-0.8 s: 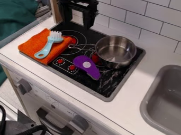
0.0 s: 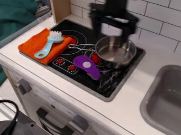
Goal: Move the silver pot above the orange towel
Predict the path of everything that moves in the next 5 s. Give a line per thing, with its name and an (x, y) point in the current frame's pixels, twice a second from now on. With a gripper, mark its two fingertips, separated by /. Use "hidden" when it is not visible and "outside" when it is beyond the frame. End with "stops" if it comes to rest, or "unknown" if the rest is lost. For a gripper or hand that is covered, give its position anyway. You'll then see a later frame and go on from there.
silver pot: (114, 52) (114, 52) (114, 52) (113, 49) (111, 47) (113, 38) (106, 25) (95, 24) (87, 25) (86, 28) (86, 28)
black robot gripper: (96, 38)/(121, 47) (119, 47)/(144, 57) (125, 55)/(149, 63) (127, 57)/(138, 61) (126, 57)/(131, 59) (130, 48)/(135, 50) (121, 34)/(124, 36) (108, 33)/(112, 35) (100, 34)/(103, 36) (97, 35)/(102, 38) (92, 29)/(104, 34)

